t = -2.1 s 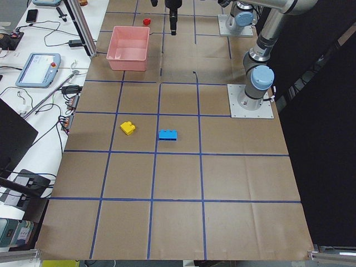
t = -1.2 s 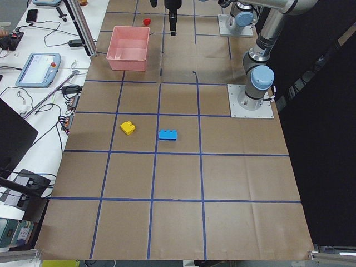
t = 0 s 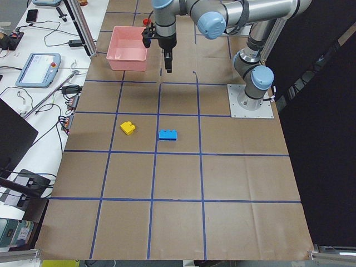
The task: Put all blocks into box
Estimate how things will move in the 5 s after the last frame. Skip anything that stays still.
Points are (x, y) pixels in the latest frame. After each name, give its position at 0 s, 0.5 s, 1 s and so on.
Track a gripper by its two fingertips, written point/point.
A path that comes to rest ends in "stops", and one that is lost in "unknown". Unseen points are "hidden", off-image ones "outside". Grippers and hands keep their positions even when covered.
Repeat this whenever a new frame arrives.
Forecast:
blue block: (167, 135) (167, 135) (167, 135) (167, 135) (167, 135) (166, 135) (164, 131) (154, 102) (145, 70) (138, 58) (132, 47)
robot's left gripper: (169, 74)/(170, 60) (165, 110)/(168, 95) (164, 125)/(167, 111) (162, 137)/(166, 123) (164, 143)/(168, 130) (164, 142)/(167, 133) (160, 136)/(163, 128) (149, 105)/(155, 98) (139, 71)/(146, 65) (133, 52)/(140, 48) (128, 48)/(135, 45)
robot's right gripper: outside outside outside outside outside outside (172, 2)/outside (172, 3)/outside (173, 3)/outside outside outside

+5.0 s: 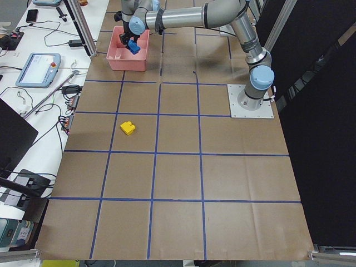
blue block: (132, 47) (132, 50) (132, 53) (132, 56) hidden hidden hidden (132, 56) hidden hidden hidden
yellow block: (128, 128) (128, 128) (128, 128) (128, 128) (128, 128) (128, 128) (128, 128) (128, 126) (127, 110) (127, 94) (128, 79)
green block: hidden hidden hidden (137, 10) (132, 28) (132, 34) (132, 38) (132, 42) stops
robot's left gripper: (128, 48)/(135, 45) (125, 47)/(135, 42) (119, 49)/(130, 43) (122, 73)/(130, 64) (124, 103)/(133, 92) (124, 127)/(135, 118) (124, 133)/(135, 124) (125, 132)/(134, 126) (124, 121)/(132, 115) (123, 92)/(129, 86) (123, 66)/(127, 59)
robot's right gripper: outside outside outside (139, 12)/(140, 7) (133, 34)/(134, 28) (132, 36)/(133, 28) (135, 24)/(137, 16) (137, 8)/(137, 0) (143, 6)/outside (148, 17)/(143, 12) (153, 25)/(147, 19)

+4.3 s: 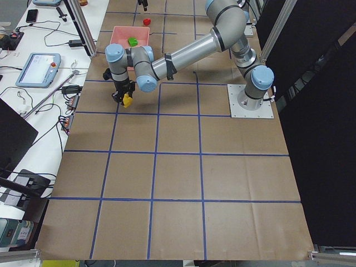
yellow block: (126, 101) (128, 85) (129, 69) (130, 54) stops
red block: (147, 22) hidden hidden hidden hidden hidden hidden (131, 34) (135, 37) (139, 42) (143, 46)
robot's left gripper: (124, 105)/(131, 99) (122, 75)/(127, 68) (126, 56)/(129, 50) (127, 50)/(132, 43) (128, 51)/(132, 42) (134, 55)/(136, 45) (138, 55)/(140, 45) (141, 50)/(143, 40) (150, 40)/(152, 29) (157, 36)/(159, 24) (161, 34)/(162, 22)
robot's right gripper: (146, 12)/(141, 6) (151, 22)/(146, 17) (153, 26)/(148, 21) (150, 25)/(147, 22) (147, 22)/(145, 20) (139, 9)/(138, 6) (133, 8)/(134, 5) (132, 31)/(133, 29) (132, 41)/(134, 36) (132, 38)/(135, 31) (134, 39)/(137, 31)

